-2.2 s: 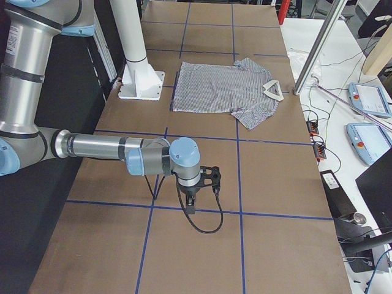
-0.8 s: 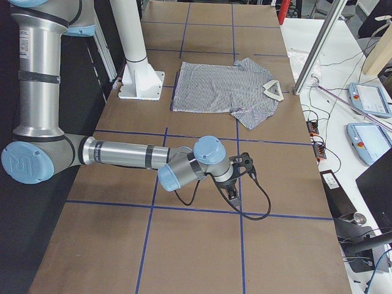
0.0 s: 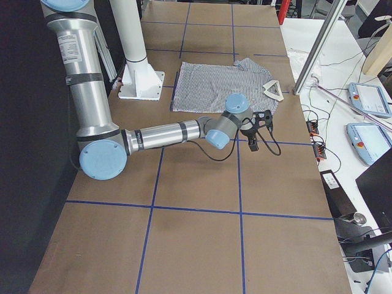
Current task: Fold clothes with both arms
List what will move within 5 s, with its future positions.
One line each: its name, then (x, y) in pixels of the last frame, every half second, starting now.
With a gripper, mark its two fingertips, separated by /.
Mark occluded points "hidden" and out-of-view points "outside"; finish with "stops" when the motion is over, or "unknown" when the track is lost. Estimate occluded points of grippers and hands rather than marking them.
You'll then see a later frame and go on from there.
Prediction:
robot's right gripper: (255, 131)/(257, 147) (259, 119)/(258, 129) (254, 119)/(254, 127) (252, 122)/(251, 129) (251, 124)/(250, 131) (251, 128)/(251, 128) (255, 119)/(255, 119) (255, 97)/(255, 97) (257, 90)/(257, 90) (258, 86)/(257, 89) (258, 79)/(255, 87)

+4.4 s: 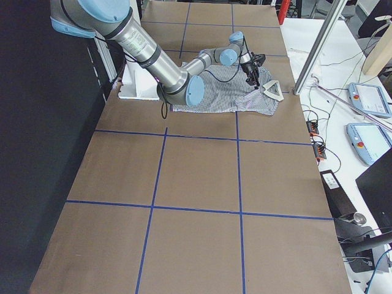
robot's left gripper: outside outside/(240, 1) (251, 13)/(246, 18) (251, 34)/(249, 37) (248, 49)/(248, 51) (246, 56)/(247, 58) (247, 58)/(248, 61) (248, 59)/(248, 61) (249, 59)/(249, 60) (250, 60)/(250, 60) (251, 72)/(251, 72)
robot's right gripper: (258, 88)/(257, 89) (258, 79)/(255, 87) (260, 83)/(260, 92) (260, 99)/(264, 111) (259, 106)/(264, 119) (259, 108)/(264, 121) stops

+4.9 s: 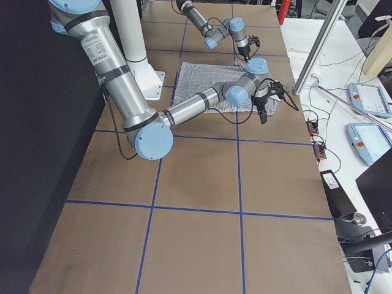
robot's left gripper: (250, 69)/(250, 69) (251, 71)/(251, 75) (243, 60)/(242, 68) (228, 52)/(225, 58) (206, 53)/(203, 58) (191, 61)/(190, 64) (187, 62)/(187, 65) (187, 62)/(186, 65) (186, 63)/(186, 65) (184, 64)/(184, 66) (183, 65)/(183, 65)
robot's right gripper: (259, 109)/(263, 123) (258, 109)/(262, 122) (246, 94)/(247, 107) (206, 85)/(204, 97) (183, 88)/(179, 99) stops

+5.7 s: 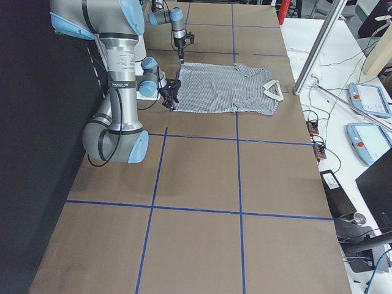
striped polo shirt: (225, 89) (225, 89) (225, 89) (225, 89) (220, 88) (215, 87) (214, 87) (219, 88) (224, 90) stops
robot's left gripper: (183, 65)/(183, 65) (183, 65)/(183, 65) (183, 65)/(183, 65) (183, 64)/(183, 64) (178, 51)/(177, 52) (172, 32)/(172, 32) (196, 36)/(196, 36) (217, 40)/(217, 41) (235, 54)/(235, 54) (240, 61)/(240, 61) (239, 62)/(239, 62)
robot's right gripper: (178, 103)/(175, 109) (177, 106)/(174, 112) (177, 107)/(175, 112) (176, 108)/(176, 108) (171, 99)/(171, 100) (163, 83)/(163, 83) (186, 78)/(186, 78) (213, 83)/(213, 84) (233, 98)/(232, 99) (237, 109)/(236, 109) (237, 109)/(237, 109)

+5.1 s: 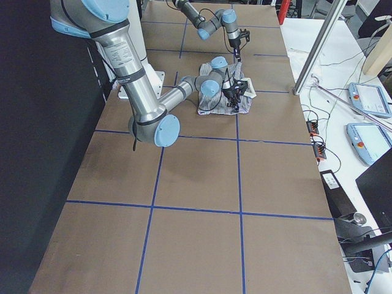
striped polo shirt: (225, 89) (225, 89) (225, 89) (225, 89) (225, 89) (225, 89) (228, 83) (232, 74) (242, 70) (244, 70) (246, 70)
robot's left gripper: (239, 62)/(239, 62) (231, 53)/(229, 59) (212, 56)/(210, 61) (204, 65)/(204, 66) (203, 66)/(202, 68) (202, 67)/(202, 67) (215, 60)/(215, 60) (242, 50)/(242, 50) (263, 50)/(263, 50) (265, 46)/(265, 47) (266, 36)/(263, 44)
robot's right gripper: (238, 109)/(238, 110) (243, 103)/(242, 112) (244, 102)/(242, 113) (244, 102)/(242, 114) (244, 103)/(242, 114) (243, 104)/(242, 115) (243, 104)/(242, 115) (243, 104)/(242, 115) (243, 102)/(242, 114) (242, 102)/(240, 113) (246, 93)/(242, 103)

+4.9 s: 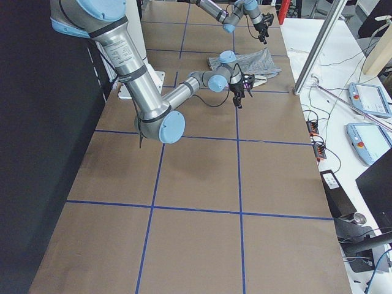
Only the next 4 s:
striped polo shirt: (246, 70) (246, 70) (246, 70) (246, 70) (246, 70) (245, 72) (242, 77) (238, 81) (233, 86)
robot's right gripper: (244, 97)/(241, 107) (248, 89)/(244, 96) (246, 85)/(242, 91) (247, 82)/(243, 88) (247, 83)/(244, 87) (246, 83)/(245, 84) (236, 94)/(236, 95) (221, 102)/(220, 104) (214, 95)/(212, 103)

